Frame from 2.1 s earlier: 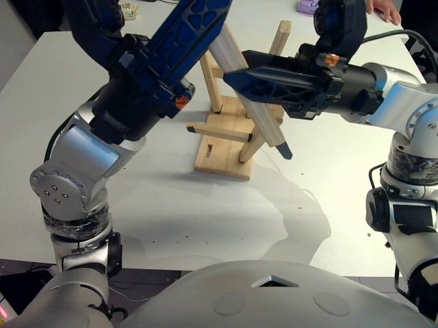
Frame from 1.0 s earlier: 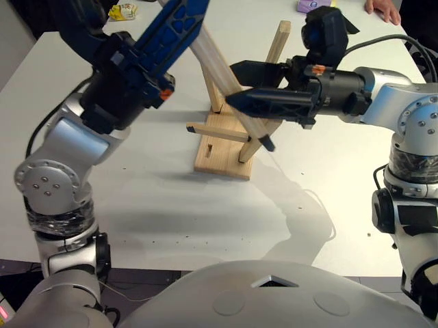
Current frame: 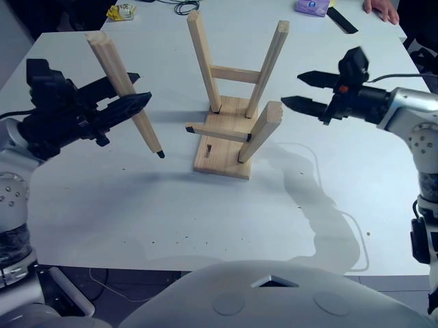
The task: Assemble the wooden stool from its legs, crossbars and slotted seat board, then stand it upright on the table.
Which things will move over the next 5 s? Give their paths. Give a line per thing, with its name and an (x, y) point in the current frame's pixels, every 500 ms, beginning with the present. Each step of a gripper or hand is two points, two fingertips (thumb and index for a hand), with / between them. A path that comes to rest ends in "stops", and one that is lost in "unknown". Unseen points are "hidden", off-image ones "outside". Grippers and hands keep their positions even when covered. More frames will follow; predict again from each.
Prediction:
wooden stool leg: (126, 92) (100, 29) (158, 10) (172, 14) (168, 21) (166, 53) (164, 91) (165, 125) (177, 140) (188, 156) (194, 163)
wooden stool frame with seat board: (234, 111) (234, 111) (234, 111) (234, 111) (234, 111) (234, 111) (234, 111) (235, 112) (242, 117) (249, 123) (249, 124)
left gripper: (151, 94)/(140, 76) outside (137, 0)/(96, 0) (155, 0)/(115, 0) (179, 0)/(139, 0) (183, 38)/(152, 33) (183, 85)/(162, 73) (186, 126)/(173, 109) (200, 142)/(187, 123) (213, 159)/(200, 137) (218, 166)/(206, 146)
right gripper: (281, 100)/(297, 77) (281, 50)/(301, 28) (215, 62)/(241, 31) (204, 67)/(232, 35) (211, 65)/(239, 35) (228, 61)/(255, 31) (247, 55)/(273, 27) (264, 50)/(289, 23) (269, 47)/(295, 20) (275, 43)/(302, 17) (274, 47)/(300, 22)

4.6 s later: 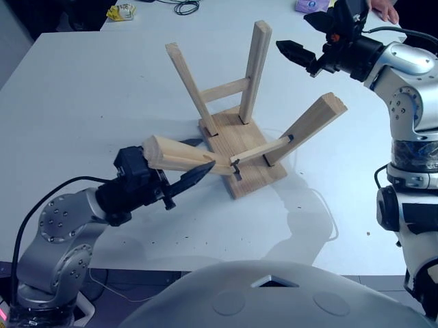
wooden stool leg: (190, 159) (195, 164) (188, 162) (181, 161) (185, 159) (186, 162) (186, 160) (186, 158) (188, 161) (182, 165) (180, 164)
wooden stool frame with seat board: (250, 124) (249, 124) (243, 124) (241, 124) (243, 122) (242, 122) (243, 122) (243, 122) (243, 122) (240, 124) (238, 125)
left gripper: (216, 162)/(203, 140) (218, 167)/(206, 147) (210, 167)/(200, 147) (203, 168)/(194, 147) (207, 167)/(199, 146) (209, 169)/(200, 147) (209, 166)/(199, 145) (210, 163)/(199, 143) (211, 166)/(200, 146) (206, 170)/(196, 149) (203, 171)/(195, 149)
right gripper: (276, 42)/(303, 16) (273, 48)/(299, 23) (276, 59)/(302, 36) (282, 66)/(309, 45) (287, 105)/(311, 85) (293, 131)/(311, 105) (289, 123)/(309, 100) (285, 116)/(306, 94) (286, 110)/(306, 87) (289, 109)/(310, 87) (290, 112)/(311, 91)

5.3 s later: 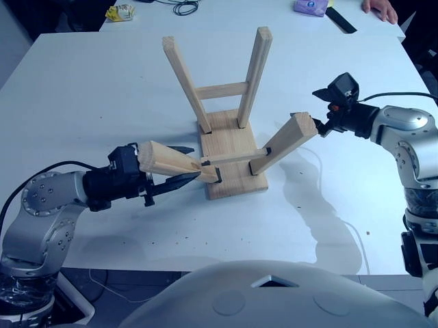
wooden stool leg: (179, 163) (186, 165) (190, 167) (187, 169) (192, 153) (195, 140) (197, 129) (198, 118) (200, 117) (202, 116) (203, 115)
wooden stool frame with seat board: (237, 126) (240, 129) (240, 131) (236, 131) (235, 119) (234, 110) (231, 102) (229, 94) stops
left gripper: (201, 172)/(195, 150) (208, 176)/(204, 153) (211, 179)/(208, 156) (209, 181)/(205, 158) (212, 165)/(207, 143) (214, 151)/(208, 131) (215, 139)/(209, 120) (216, 126)/(209, 109) (217, 126)/(211, 108) (219, 125)/(213, 108) (220, 124)/(215, 107)
right gripper: (290, 114)/(312, 93) (289, 118)/(311, 96) (281, 122)/(306, 102) (303, 22)/(339, 17) (296, 15)/(329, 7) (274, 31)/(299, 24) (249, 48)/(266, 44) (224, 65)/(234, 64) (228, 77)/(237, 77) (231, 90)/(240, 90) (234, 102)/(242, 103)
human hand: (366, 12)/(384, 20) (366, 12)/(384, 20) (368, 13)/(385, 21) (368, 13)/(385, 21) (369, 13)/(387, 22) (370, 14)/(388, 22) (371, 14)/(389, 23) stops

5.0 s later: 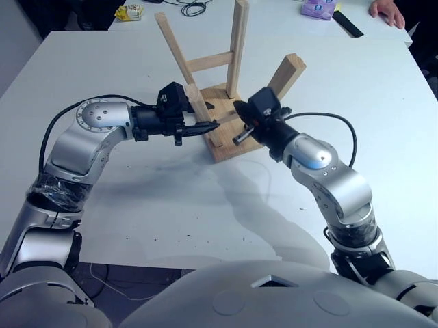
wooden stool leg: (203, 115) (205, 114) (209, 110) (208, 109) (203, 112) (205, 114) (206, 117) (200, 124) (195, 130) stops
wooden stool frame with seat board: (231, 93) (232, 92) (235, 90) (234, 89) (229, 90) (233, 92) (235, 95) (233, 100) (231, 104) stops
left gripper: (220, 124)/(215, 107) (222, 123)/(217, 105) (224, 120)/(220, 102) (220, 127)/(214, 110) (207, 134)/(200, 121) (202, 116)/(194, 111) (197, 104)/(188, 105) (189, 114)/(179, 113) (170, 110)/(155, 111) (128, 52)/(98, 61) (174, 14)/(149, 16)
right gripper: (234, 102)/(242, 103) (237, 82)/(245, 82) (236, 103)/(244, 103) (245, 77)/(254, 74) (261, 52)/(272, 44) (270, 87)/(280, 77) (277, 113)/(287, 100) (281, 105)/(292, 90) (292, 85)/(304, 71) (315, 29)/(329, 26) (276, 8)/(289, 8)
human hand: (374, 16)/(391, 25) (375, 17)/(393, 26) (376, 18)/(393, 27) (372, 15)/(389, 24) (367, 12)/(384, 20) (369, 13)/(387, 21) stops

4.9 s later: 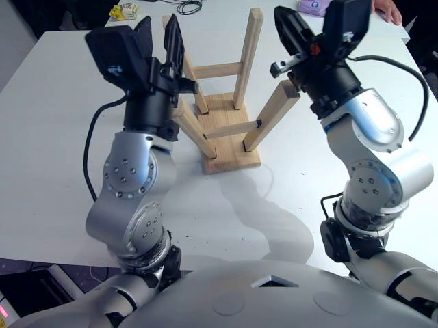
wooden stool leg: (193, 128) (193, 128) (190, 128) (186, 128) (186, 128) (185, 128) (185, 128) (183, 129) (183, 128) stops
wooden stool frame with seat board: (230, 103) (230, 103) (226, 102) (222, 101) stops
left gripper: (174, 14)/(149, 16) outside outside (154, 3)/(127, 3) (178, 12)/(151, 14) (142, 16)/(117, 21) (78, 77)/(57, 80) (95, 104)/(77, 105) (115, 99)/(97, 98) (130, 88)/(112, 85) (138, 89)/(121, 84)
right gripper: (276, 8)/(289, 8) outside outside (270, 0)/(286, 0) (255, 3)/(267, 2) (263, 15)/(273, 16) (304, 66)/(312, 66) (267, 129)/(275, 128) (254, 147)/(261, 145) (251, 152)/(257, 149) (274, 128)/(280, 124)

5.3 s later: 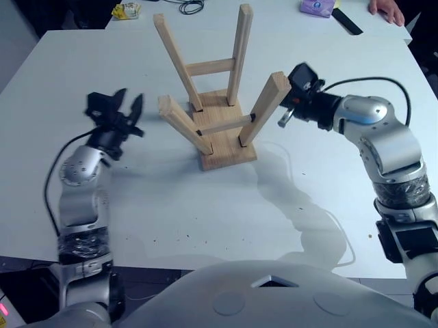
wooden stool leg: (185, 125) (251, 151) (239, 150) (227, 148) (214, 147) (217, 152) (209, 150) (195, 143) stops
wooden stool frame with seat board: (224, 99) (237, 111) (250, 116) (263, 121) (275, 126) (276, 129) (269, 127) (256, 122) stops
left gripper: (142, 94)/(126, 88) (248, 139)/(241, 126) (238, 144)/(230, 132) (228, 149)/(219, 138) (218, 154)/(208, 145) (215, 161)/(205, 153) (207, 161)/(198, 153) (194, 150)/(183, 142) (186, 147)/(175, 141) (186, 155)/(177, 152) (186, 163)/(180, 162)
right gripper: (276, 98)/(283, 92) (326, 43)/(333, 42) (325, 76)/(331, 74) (323, 109)/(330, 105) (322, 142)/(328, 137) (313, 141)/(323, 135) (303, 139)/(313, 132) (295, 135)/(302, 129) (293, 136)/(301, 131) (295, 147)/(301, 143) (296, 158)/(302, 155)

